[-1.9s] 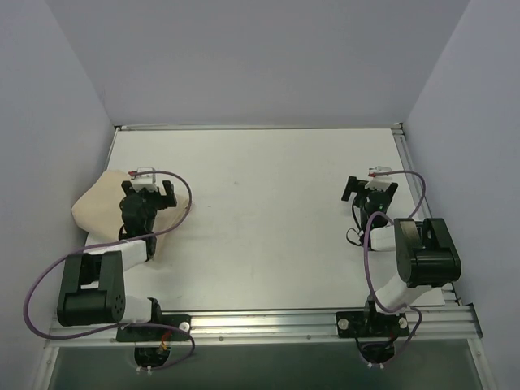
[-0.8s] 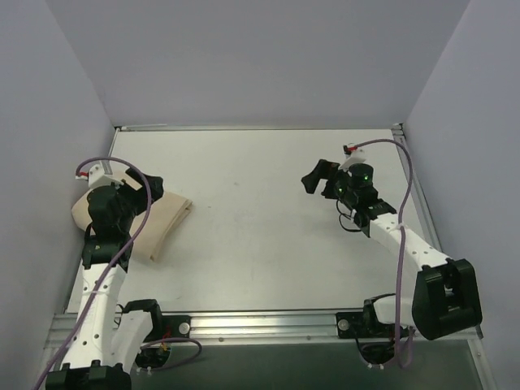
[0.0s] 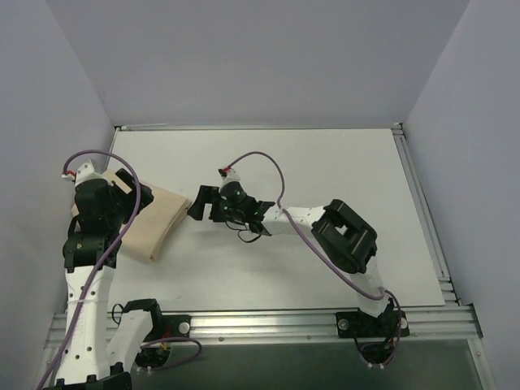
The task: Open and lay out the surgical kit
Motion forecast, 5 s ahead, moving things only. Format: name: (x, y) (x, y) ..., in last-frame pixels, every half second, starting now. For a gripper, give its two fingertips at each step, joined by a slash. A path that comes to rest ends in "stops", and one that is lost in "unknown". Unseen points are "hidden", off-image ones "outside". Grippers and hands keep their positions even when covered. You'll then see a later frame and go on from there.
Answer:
beige cloth surgical kit wrap: (132, 213) (132, 213) (132, 213) (154, 208) (194, 200) (239, 191) (251, 186) (259, 182) stops
robot's left gripper: (125, 207)/(149, 188) (120, 208)/(145, 190) (120, 210)/(146, 193) (126, 208)/(147, 194) (155, 207)/(157, 205) (203, 221)/(203, 221) (215, 193)/(215, 193) (230, 172)/(230, 172) (213, 189)/(218, 187) (220, 186)/(237, 183) (241, 188)/(259, 190)
robot's right gripper: (191, 212)/(211, 213) (163, 220)/(183, 220) (162, 222)/(179, 223) (183, 210)/(184, 210) (251, 197)/(251, 198) (263, 211)/(275, 215) (303, 171)/(311, 173) (295, 185)/(301, 188) (297, 178)/(309, 182) (289, 181)/(301, 186) (284, 191)/(287, 192)

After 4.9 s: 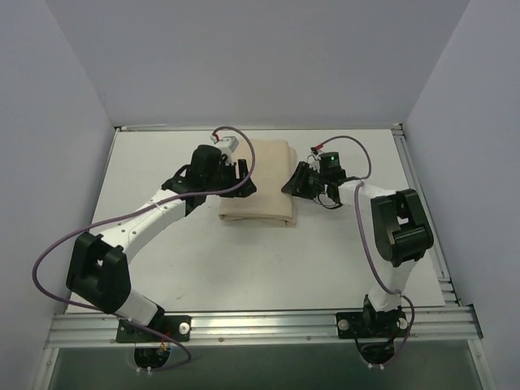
beige cloth surgical kit wrap: (259, 182) (259, 182) (259, 182) (257, 181) (250, 180) (231, 185) (223, 187) (223, 187) (224, 187) (252, 186) (262, 186)
robot's left gripper: (239, 187)/(256, 188) (254, 193)/(276, 198) (259, 187)/(284, 193) (267, 187)/(275, 189) (205, 176)/(206, 176) (145, 202)/(168, 185) (159, 216)/(180, 200) (163, 214)/(183, 198) (163, 213)/(183, 197) (170, 209)/(191, 195) (179, 209)/(200, 196)
robot's right gripper: (284, 190)/(289, 193) (279, 184)/(279, 184) (275, 178)/(275, 178) (274, 176)/(274, 176) (279, 153)/(294, 163) (227, 179)/(247, 178) (214, 199)/(230, 196) (225, 200)/(229, 199) (235, 191)/(235, 191) (346, 167)/(356, 170) (310, 181)/(328, 182)

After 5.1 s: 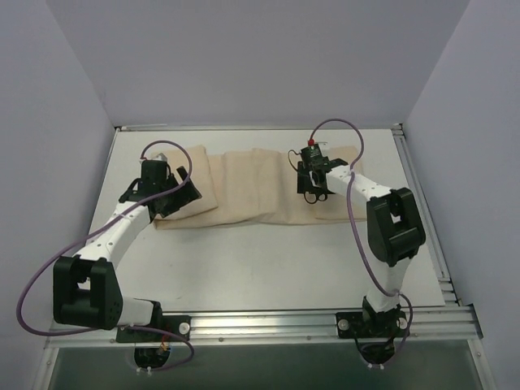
beige cloth surgical kit wrap: (262, 186) (262, 186) (262, 186) (262, 186) (285, 186) (286, 187) (283, 187) (273, 187) (263, 187) (260, 188) (258, 188)
robot's left gripper: (179, 208)/(201, 195) (185, 210)/(207, 198) (184, 210)/(206, 198) (184, 210)/(206, 199) (183, 203)/(206, 192) (196, 204)/(220, 198) (199, 208)/(218, 205) (196, 201)/(196, 201) (94, 195)/(117, 178) (132, 192)/(153, 179) (180, 212)/(197, 199)
robot's right gripper: (307, 190)/(323, 191) (310, 197)/(321, 197) (315, 196)/(319, 196) (332, 191)/(333, 191) (407, 166)/(428, 175) (343, 161)/(367, 168) (327, 169)/(351, 174) (324, 169)/(348, 175) (306, 171)/(330, 174) (317, 174)/(342, 180) (348, 185)/(372, 194)

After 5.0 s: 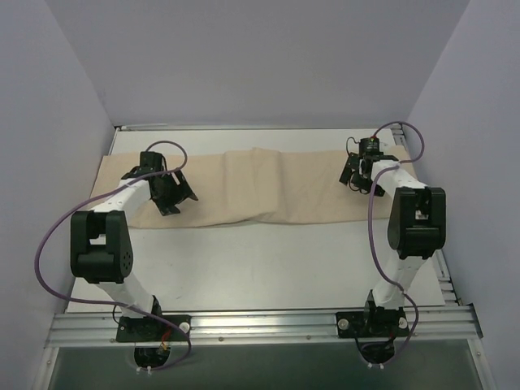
robot's left gripper: (180, 212)/(197, 199) (184, 201)/(201, 189) (182, 185)/(200, 175) (180, 201)/(194, 196) (185, 206)/(199, 201) (185, 192)/(200, 188) (189, 191)/(205, 186) (193, 189)/(209, 184) stops
robot's right gripper: (348, 185)/(372, 194) (357, 172)/(380, 183) (358, 150)/(379, 161) (351, 157)/(368, 168) (360, 163)/(378, 175) (373, 133)/(391, 144) (375, 141)/(390, 148) (374, 146)/(386, 151) (378, 145)/(382, 147) (374, 142)/(384, 147) (379, 145)/(380, 146)

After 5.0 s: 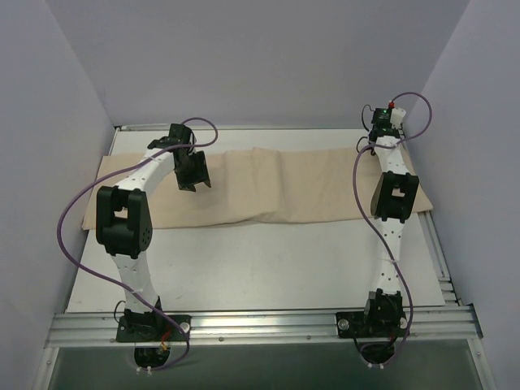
robot's right gripper: (379, 145)/(380, 146) (379, 145)/(379, 145) (384, 134)/(384, 134) (387, 146)/(387, 146) (384, 169)/(384, 169) (380, 193)/(380, 193) (388, 166)/(388, 166) (380, 149)/(395, 159) (382, 134)/(399, 145) (369, 135)/(385, 143) (368, 141)/(380, 148)

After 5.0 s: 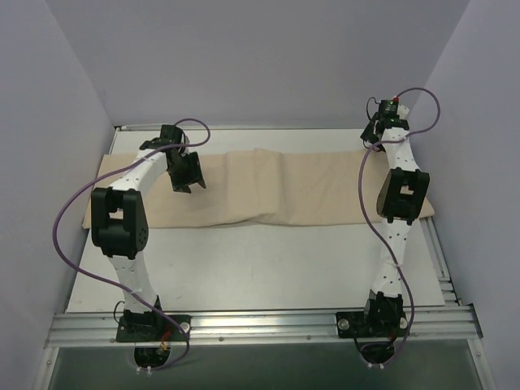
robot's right gripper: (368, 141)/(379, 148) (370, 144)/(381, 151) (373, 151)/(377, 154) (376, 153)/(376, 153) (385, 152)/(385, 152) (369, 200)/(369, 200) (371, 200)/(371, 200) (382, 146)/(393, 153) (332, 130)/(346, 137) (252, 125)/(261, 127) (253, 136)/(262, 137)

